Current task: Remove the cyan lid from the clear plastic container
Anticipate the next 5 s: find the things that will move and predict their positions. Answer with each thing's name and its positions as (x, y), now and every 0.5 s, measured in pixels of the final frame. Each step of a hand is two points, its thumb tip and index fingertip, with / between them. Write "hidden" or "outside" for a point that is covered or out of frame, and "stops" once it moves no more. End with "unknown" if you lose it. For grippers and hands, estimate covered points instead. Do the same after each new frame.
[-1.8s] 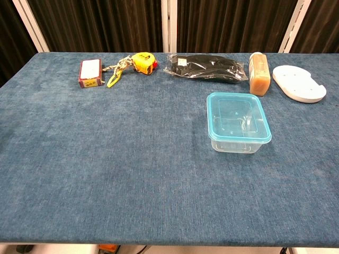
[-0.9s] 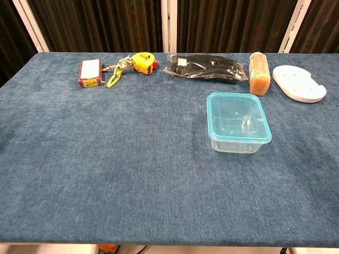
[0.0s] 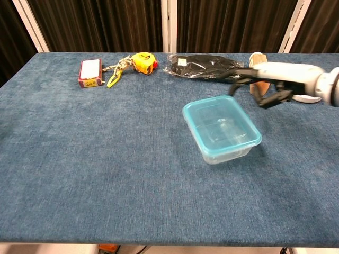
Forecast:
cyan plastic lid: (221, 124) (197, 136) (197, 136) (197, 136) (197, 136) (197, 136) (197, 136) (197, 131) (190, 117) (185, 113) (185, 113)
clear plastic container: (221, 131) (196, 142) (196, 142) (196, 142) (196, 142) (196, 142) (196, 142) (196, 137) (189, 123) (184, 119) (184, 119)
left robot hand: outside outside outside (86, 158)/(153, 107) (132, 155)/(191, 111) (151, 156)/(205, 112) (167, 157)/(215, 113) (166, 152)/(207, 113) (164, 139)/(192, 99) (163, 137)/(186, 97) (163, 137)/(186, 97)
right robot hand: (255, 87)/(230, 95) (186, 96)/(163, 113) (218, 89)/(194, 59) outside outside outside outside outside (288, 99)/(261, 41) (230, 133)/(205, 61) (217, 140)/(189, 68)

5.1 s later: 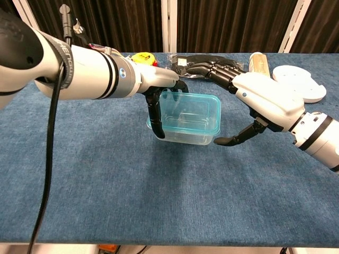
cyan plastic lid: (185, 113) (184, 113) (183, 112) (182, 110) (183, 109) (185, 104) (187, 102) (188, 99) (202, 82) (252, 53) (275, 68)
clear plastic container: (184, 120) (184, 120) (183, 119) (182, 118) (182, 118) (183, 120) (185, 121) (186, 124) (193, 125) stops
left robot hand: (163, 137)/(186, 97) (163, 137)/(186, 97) (162, 137)/(185, 97) (159, 137)/(183, 96) (159, 137)/(184, 96) (160, 139)/(185, 95) (158, 136)/(184, 91) (148, 130)/(174, 84) (125, 122)/(147, 74) (91, 106)/(111, 57) (69, 103)/(89, 53)
right robot hand: (215, 141)/(186, 69) (211, 138)/(185, 67) (210, 136)/(184, 64) (207, 130)/(184, 55) (208, 124)/(185, 55) (213, 113)/(195, 80) (215, 107)/(206, 96) (219, 100)/(213, 94) (230, 74)/(225, 68) (285, 42)/(282, 31) (305, 55)/(302, 46)

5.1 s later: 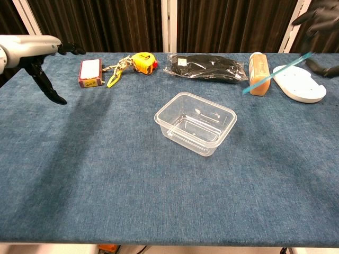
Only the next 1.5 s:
cyan plastic lid: (278, 73) (275, 123) (273, 130) (273, 130)
left robot hand: (66, 103)/(85, 53) (29, 83)/(40, 26) outside outside
right robot hand: (307, 60)/(304, 52) (316, 123)/(294, 56) outside outside

